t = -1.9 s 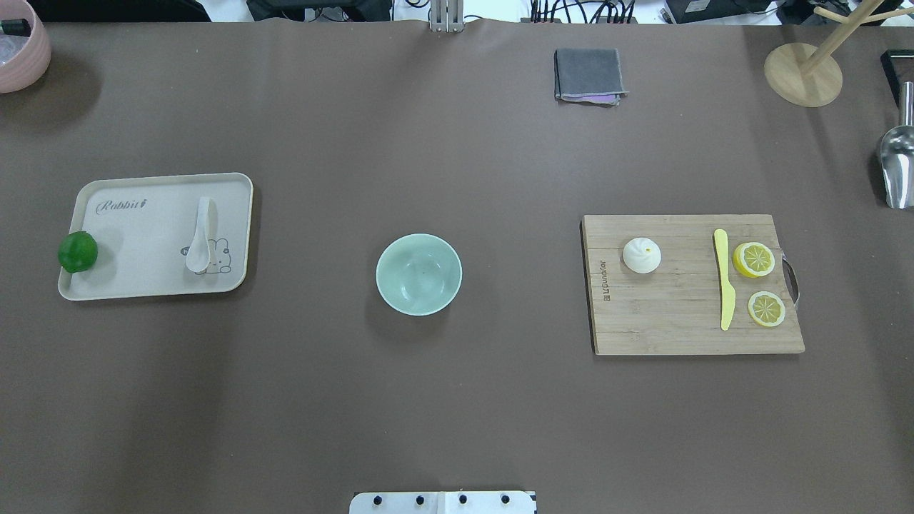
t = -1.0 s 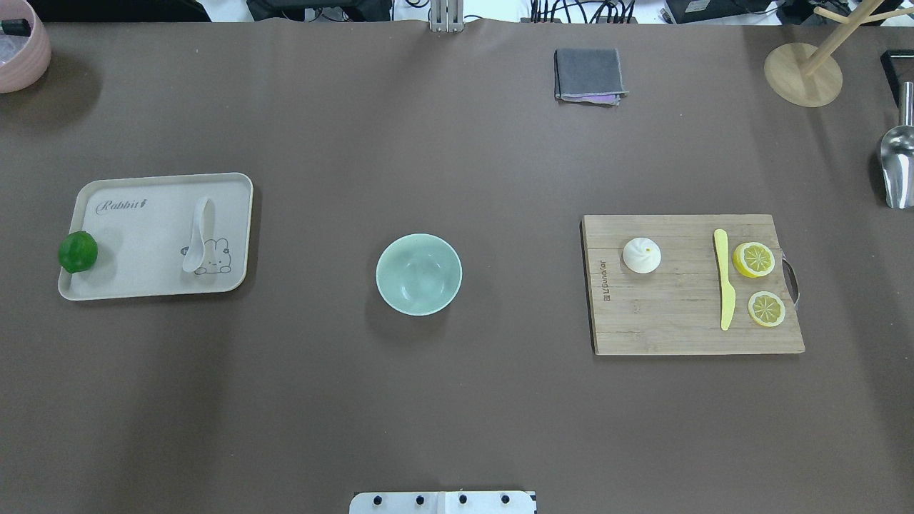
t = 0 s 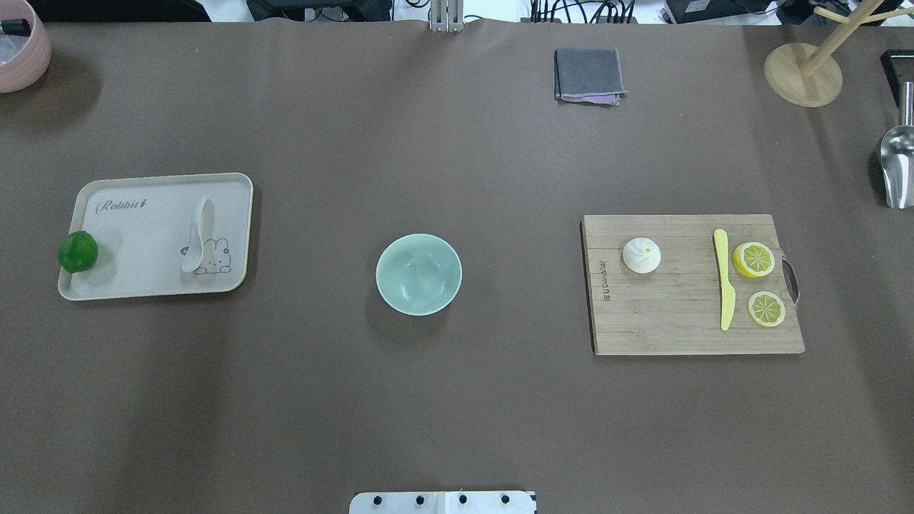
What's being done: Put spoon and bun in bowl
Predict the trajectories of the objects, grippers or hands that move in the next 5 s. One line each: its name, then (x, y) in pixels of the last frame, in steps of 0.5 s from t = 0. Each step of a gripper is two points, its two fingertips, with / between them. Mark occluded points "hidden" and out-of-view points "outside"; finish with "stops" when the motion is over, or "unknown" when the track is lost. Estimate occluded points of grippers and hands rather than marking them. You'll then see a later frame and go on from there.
white ceramic spoon: (200, 240) (200, 240) (200, 240) (200, 240) (200, 240) (200, 240) (200, 240) (200, 240) (200, 240) (298, 250) (386, 266)
robot's left gripper: outside outside outside outside (71, 206)/(125, 201) (164, 201)/(210, 196) (180, 217)/(217, 214) (189, 226)/(214, 224) (208, 221)/(217, 221) (281, 212)/(290, 211) (381, 243)/(390, 242)
robot's right gripper: outside outside outside outside (838, 222)/(891, 215) (774, 225)/(825, 217) (749, 232)/(799, 224) (741, 236)/(791, 227) (731, 238)/(781, 228) (689, 246)/(740, 235) (655, 245)/(703, 234)

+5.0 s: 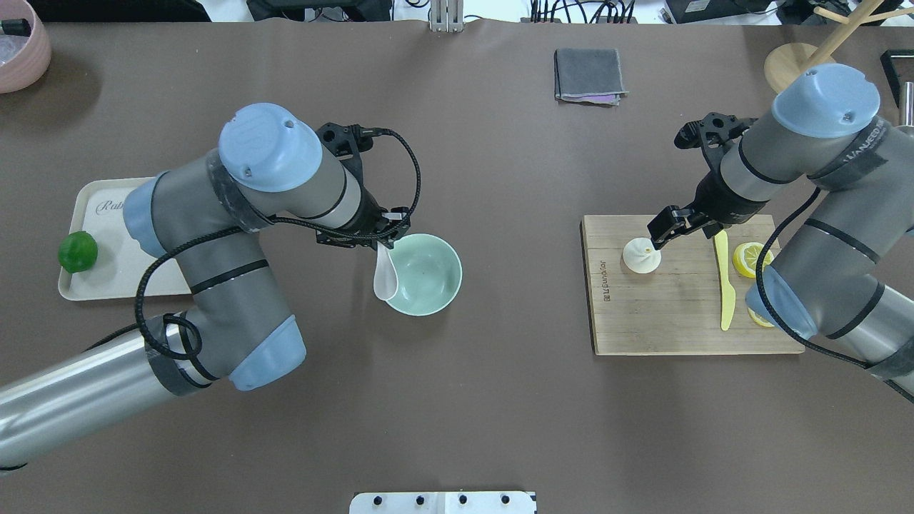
white ceramic spoon: (386, 266) (397, 266) (408, 266) (417, 266) stops
white steamed bun: (641, 256) (642, 255) (643, 255) (636, 251) (604, 237) (498, 236) (442, 274) (434, 291) stops
robot's left gripper: (378, 243)/(387, 241) (412, 245)/(422, 244) (408, 244)/(426, 241) (384, 233)/(437, 224) (347, 209)/(401, 201) (229, 185)/(283, 184) (187, 177)/(240, 179) (181, 176)/(234, 178) (93, 154)/(150, 161) outside outside
robot's right gripper: (656, 245)/(704, 234) (642, 251)/(689, 241) (634, 256)/(676, 247) (642, 255)/(657, 251) (621, 240)/(625, 239) (494, 230)/(499, 231) (422, 258)/(426, 259) (431, 250)/(479, 254) (603, 208)/(656, 203) (815, 185)/(866, 168) outside

